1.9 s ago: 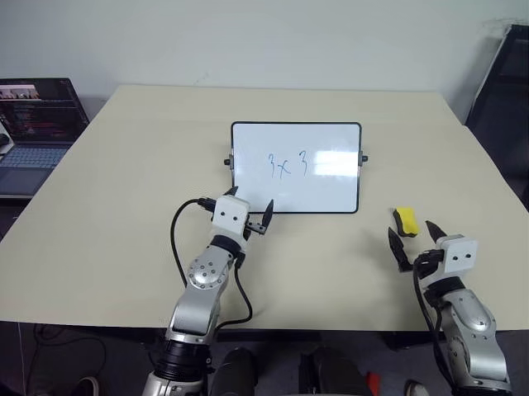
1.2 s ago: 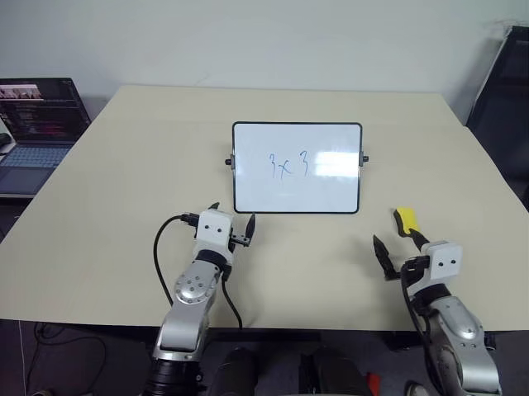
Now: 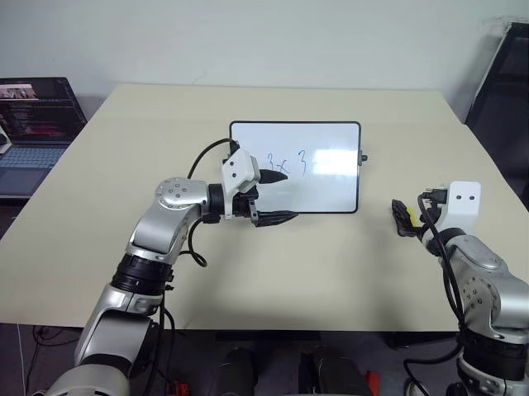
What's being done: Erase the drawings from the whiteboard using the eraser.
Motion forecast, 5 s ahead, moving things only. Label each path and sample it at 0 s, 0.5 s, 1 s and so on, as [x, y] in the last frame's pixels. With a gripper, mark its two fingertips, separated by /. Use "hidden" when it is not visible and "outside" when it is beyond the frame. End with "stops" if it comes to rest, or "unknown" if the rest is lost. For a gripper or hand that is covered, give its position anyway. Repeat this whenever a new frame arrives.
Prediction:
yellow and black eraser: [406, 222] [406, 222] [406, 222] [406, 222] [407, 223] [379, 209] [331, 167] [308, 156] [312, 164] [313, 171] [315, 172]
left gripper: [288, 177]/[299, 214] [293, 179]/[302, 217] [297, 182]/[305, 220] [293, 182]/[303, 218] [284, 182]/[297, 215] [266, 184]/[288, 212] [259, 173]/[283, 198] [257, 169]/[282, 193] [260, 172]/[284, 196] [261, 175]/[284, 199] [260, 181]/[283, 205]
right gripper: [393, 199]/[428, 200] [392, 209]/[427, 209] [391, 219]/[426, 219] [392, 219]/[422, 218] [394, 216]/[417, 215] [363, 201]/[384, 199] [317, 168]/[335, 158] [296, 159]/[312, 147] [301, 167]/[316, 155] [302, 174]/[316, 162] [304, 176]/[318, 163]

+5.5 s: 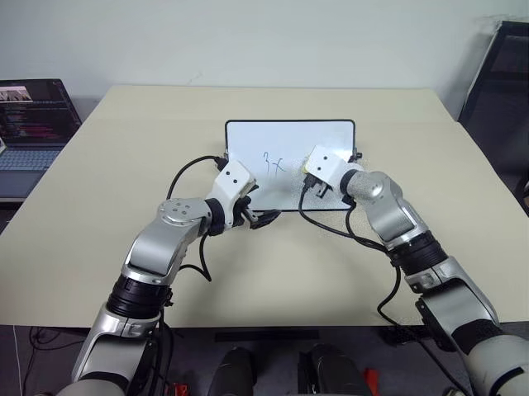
yellow and black eraser: [317, 172] [321, 185] [331, 193] [336, 198] [315, 181] [284, 160] [288, 164] [290, 164] [291, 165] [292, 166] [294, 162]
left gripper: [259, 186]/[281, 210] [240, 183]/[265, 204] [216, 180]/[246, 196] [203, 177]/[236, 191] [218, 171]/[249, 187] [231, 172]/[259, 191] [238, 177]/[265, 196] [239, 179]/[266, 198] [241, 180]/[268, 199] [242, 181]/[269, 200] [244, 183]/[270, 202]
right gripper: [306, 177]/[319, 163] [308, 187]/[323, 176] [315, 192]/[333, 184] [318, 195]/[338, 189] [298, 180]/[316, 171] [274, 164]/[286, 150] [279, 170]/[289, 154] [281, 170]/[291, 154] [283, 172]/[292, 155] [284, 173]/[292, 156] [286, 169]/[294, 152]

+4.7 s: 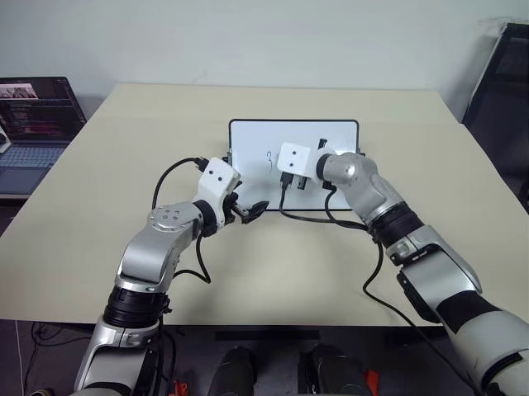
yellow and black eraser: [293, 167] [294, 162] [293, 163] [291, 165] [297, 173] [303, 178] [307, 174] [312, 171] [323, 181] [329, 193] [314, 170]
left gripper: [243, 182]/[269, 201] [244, 183]/[271, 202] [245, 184]/[271, 203] [245, 184]/[271, 203] [245, 184]/[271, 203] [245, 184]/[271, 203] [245, 184]/[271, 203] [245, 185]/[271, 204] [218, 187]/[247, 202] [209, 190]/[240, 202] [219, 177]/[251, 190]
right gripper: [284, 173]/[293, 157] [285, 169]/[294, 152] [285, 170]/[293, 153] [283, 171]/[291, 155] [288, 180]/[296, 163] [295, 184]/[302, 168] [298, 180]/[306, 164] [302, 176]/[311, 161] [307, 183]/[322, 170] [310, 190]/[329, 182] [296, 169]/[314, 160]

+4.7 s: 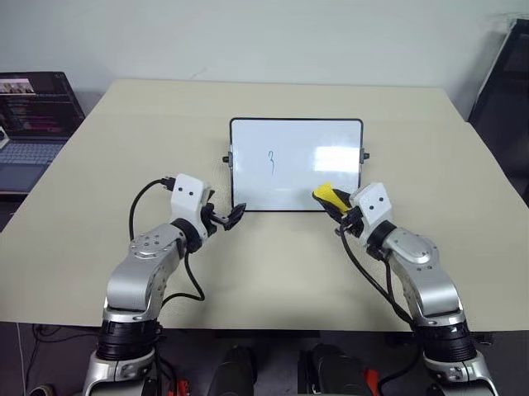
yellow and black eraser: [331, 199] [303, 151] [293, 153] [283, 155] [283, 155] [283, 160] [285, 165] [291, 164] [297, 162] [342, 183] [381, 212]
left gripper: [215, 191]/[246, 203] [222, 168]/[255, 181] [226, 172]/[257, 186] [230, 176]/[260, 190] [233, 179]/[263, 194] [232, 182]/[262, 197] [232, 184]/[261, 199] [232, 186]/[261, 201] [233, 187]/[262, 203] [261, 181]/[286, 203] [303, 188]/[318, 220]
right gripper: [312, 195]/[332, 189] [285, 152]/[302, 140] [279, 156]/[293, 143] [273, 160]/[285, 146] [274, 160]/[285, 145] [275, 166]/[284, 150] [277, 171]/[285, 155] [282, 171]/[290, 155] [288, 168]/[296, 152] [329, 184]/[345, 174] [368, 210]/[388, 205]

